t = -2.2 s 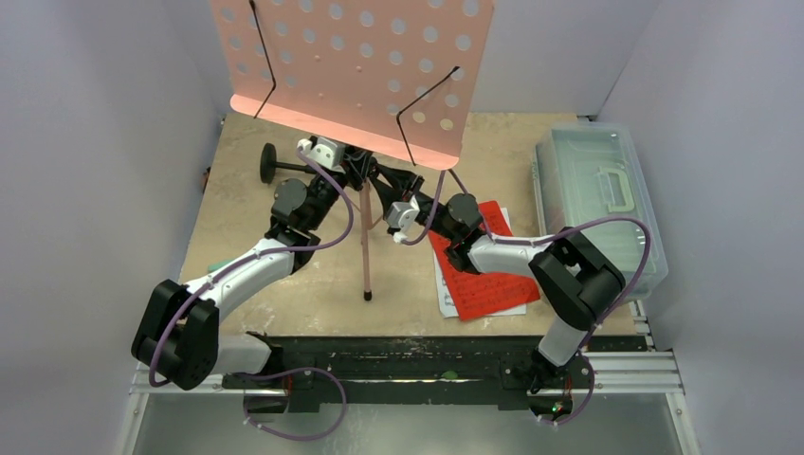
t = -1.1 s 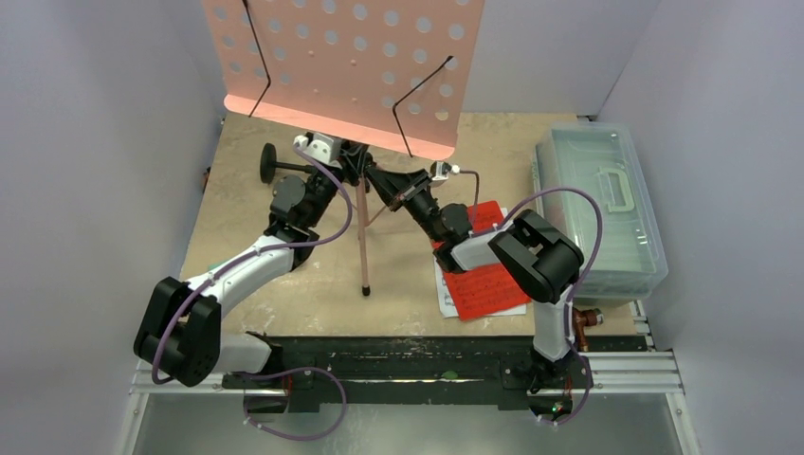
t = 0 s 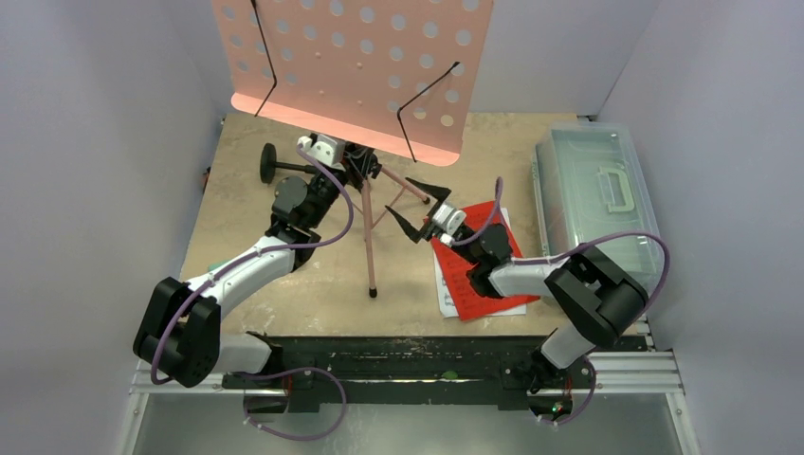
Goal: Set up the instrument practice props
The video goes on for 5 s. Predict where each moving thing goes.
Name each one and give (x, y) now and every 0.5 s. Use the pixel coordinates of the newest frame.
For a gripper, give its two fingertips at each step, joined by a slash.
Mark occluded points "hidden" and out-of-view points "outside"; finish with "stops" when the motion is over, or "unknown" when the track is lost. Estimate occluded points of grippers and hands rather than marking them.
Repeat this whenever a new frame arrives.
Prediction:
robot's right gripper: (386, 204)/(405, 178) (373, 178)/(381, 160) (367, 179)/(372, 165) (371, 171)/(373, 168) (380, 174)/(382, 171) (379, 173)/(379, 174) (381, 166)/(378, 175) (464, 162)/(481, 165) (487, 109)/(496, 101) (452, 89)/(453, 89) (452, 61)/(454, 63)

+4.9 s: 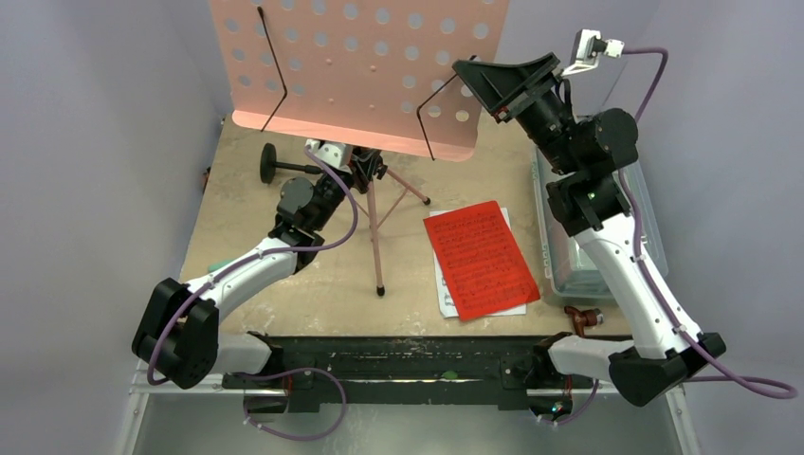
robot's left gripper: (373, 143)/(380, 147) (374, 143)/(380, 147) (373, 142)/(380, 146) (373, 142)/(380, 146) (373, 142)/(380, 145) (375, 142)/(381, 146) (374, 142)/(381, 145) (375, 142)/(382, 145) (367, 140)/(396, 152) (351, 153)/(386, 161) (324, 194)/(360, 199)
robot's right gripper: (457, 61)/(458, 63) (459, 74)/(464, 77) (450, 75)/(453, 77) (448, 72)/(448, 72) (439, 76)/(439, 76) (435, 77)/(435, 77) (432, 78)/(444, 74) (499, 120)/(534, 107) (464, 200)/(495, 199) (394, 246)/(421, 234) (357, 260)/(384, 244)

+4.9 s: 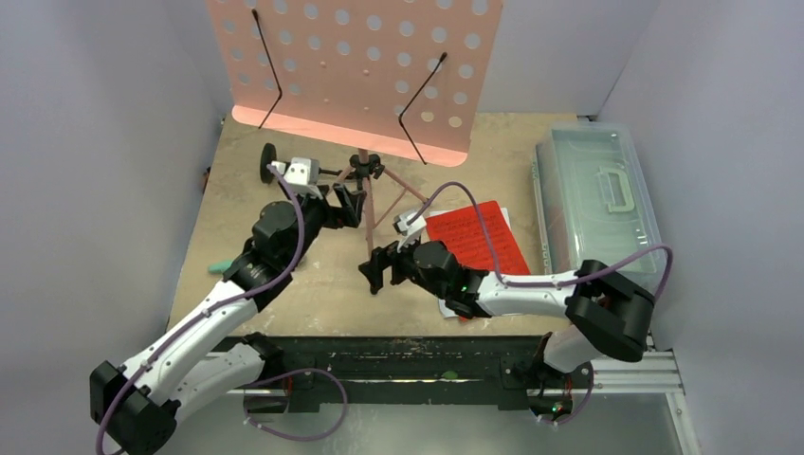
pink music stand: (359, 99) (359, 99) (363, 96) (374, 94) (381, 93) stops
red music sheet: (481, 260) (481, 260) (481, 260) (481, 260) (481, 260) (481, 260) (472, 261) (461, 265) stops
white music sheet: (476, 263) (476, 263) (476, 263) (476, 263) (476, 263) (476, 263) (468, 263) (459, 267) stops
robot's left gripper: (328, 186)/(364, 191) (308, 210)/(345, 214) (304, 217)/(341, 220) (304, 224)/(341, 227) (301, 223)/(338, 225) (316, 230)/(350, 233) (382, 273)/(402, 279) (409, 289)/(426, 291) (421, 302)/(435, 302) (429, 309)/(441, 306) (442, 305)/(453, 300)
robot's right gripper: (361, 265)/(388, 248) (366, 242)/(372, 239) (380, 235)/(382, 233) (396, 234)/(397, 232) (401, 240)/(417, 229) (431, 248)/(462, 247) (440, 260)/(470, 266) (431, 266)/(455, 273) (449, 264)/(474, 273) stops

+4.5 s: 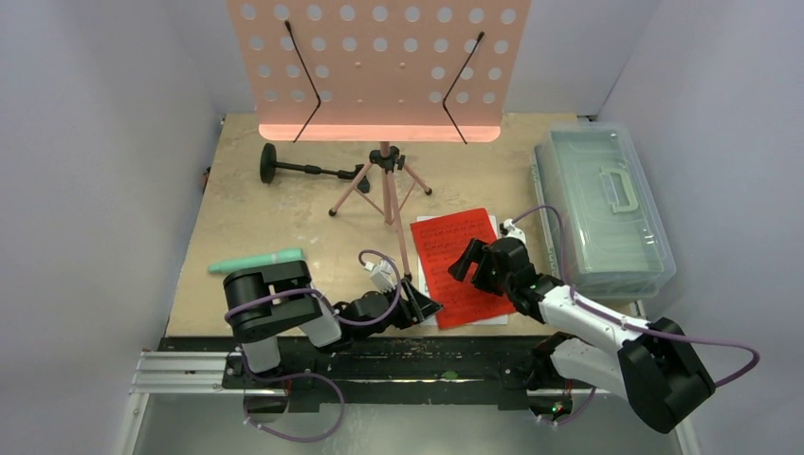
red music sheet: (462, 268) (462, 265) (461, 263) (472, 252) (464, 244) (447, 249) (435, 250) (450, 240) (458, 234) (454, 232) (457, 223)
robot's left gripper: (431, 309)/(443, 305) (442, 305)/(453, 300) (443, 298)/(449, 296) (453, 282)/(454, 282) (431, 270)/(431, 272) (398, 267)/(399, 269) (383, 245)/(384, 247) (385, 222)/(386, 224) stops
robot's right gripper: (450, 268)/(476, 278) (448, 268)/(473, 277) (449, 270)/(474, 279) (466, 242)/(493, 251) (453, 256)/(475, 248) (457, 254)/(477, 246) (465, 254)/(480, 250) (460, 254)/(465, 247) (479, 255)/(479, 239) (489, 240)/(495, 226) (491, 232)/(493, 230)

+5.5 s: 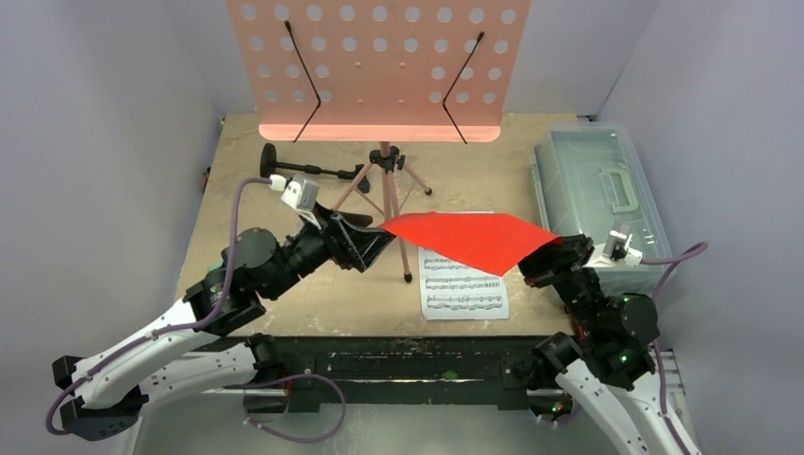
red music sheet: (474, 239) (438, 243) (415, 246) (412, 252) (409, 253) (402, 219) (399, 202) (398, 190) (408, 144) (425, 85) (425, 66)
robot's left gripper: (372, 217)/(394, 230) (378, 212)/(404, 252) (387, 224)/(402, 262) (375, 220)/(388, 247) (397, 246)/(397, 248) (370, 213)/(371, 215) (378, 201)/(379, 203) (376, 193)/(377, 195) (334, 162)/(369, 178) (292, 130)/(346, 143) (299, 83)/(359, 93)
robot's right gripper: (503, 226)/(503, 226) (471, 237)/(471, 237) (459, 257)/(459, 257) (460, 261)/(460, 261) (462, 262)/(463, 258) (450, 246)/(456, 218) (460, 222)/(452, 203) (451, 197)/(449, 194) (457, 173)/(456, 172) (469, 96)/(469, 96) (465, 57)/(465, 57)

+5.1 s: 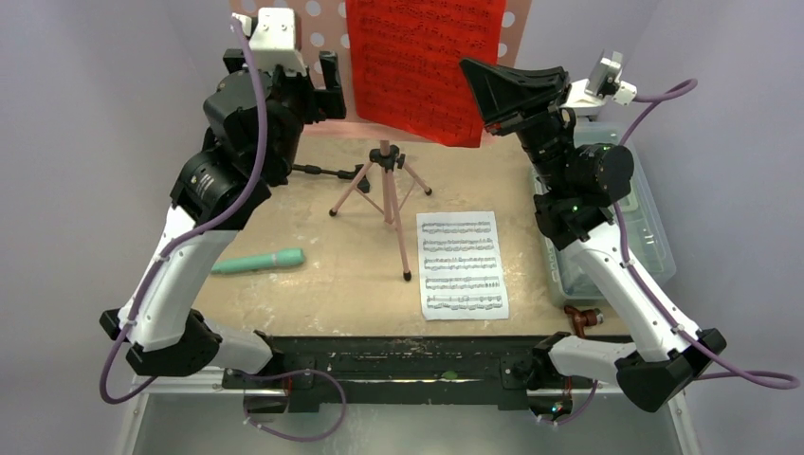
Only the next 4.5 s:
red music sheet: (425, 60) (416, 59) (396, 56) (375, 53) (354, 50) (329, 50) (310, 51) (307, 55) stops
robot's left gripper: (281, 70)/(338, 73) (303, 80)/(333, 81) (317, 78)/(327, 79) (309, 89)/(313, 90) (314, 89)/(318, 89) (316, 89)/(320, 90) (315, 89)/(319, 89) (302, 87)/(329, 90) (265, 109)/(315, 119) (308, 189)/(345, 211)
robot's right gripper: (466, 56)/(466, 56) (463, 52)/(463, 52) (448, 47)/(448, 47) (416, 44)/(416, 44) (408, 36)/(409, 36) (362, 49)/(363, 49) (359, 46)/(360, 46) (357, 49)/(363, 44) (397, 67)/(418, 54) (440, 215)/(462, 196)

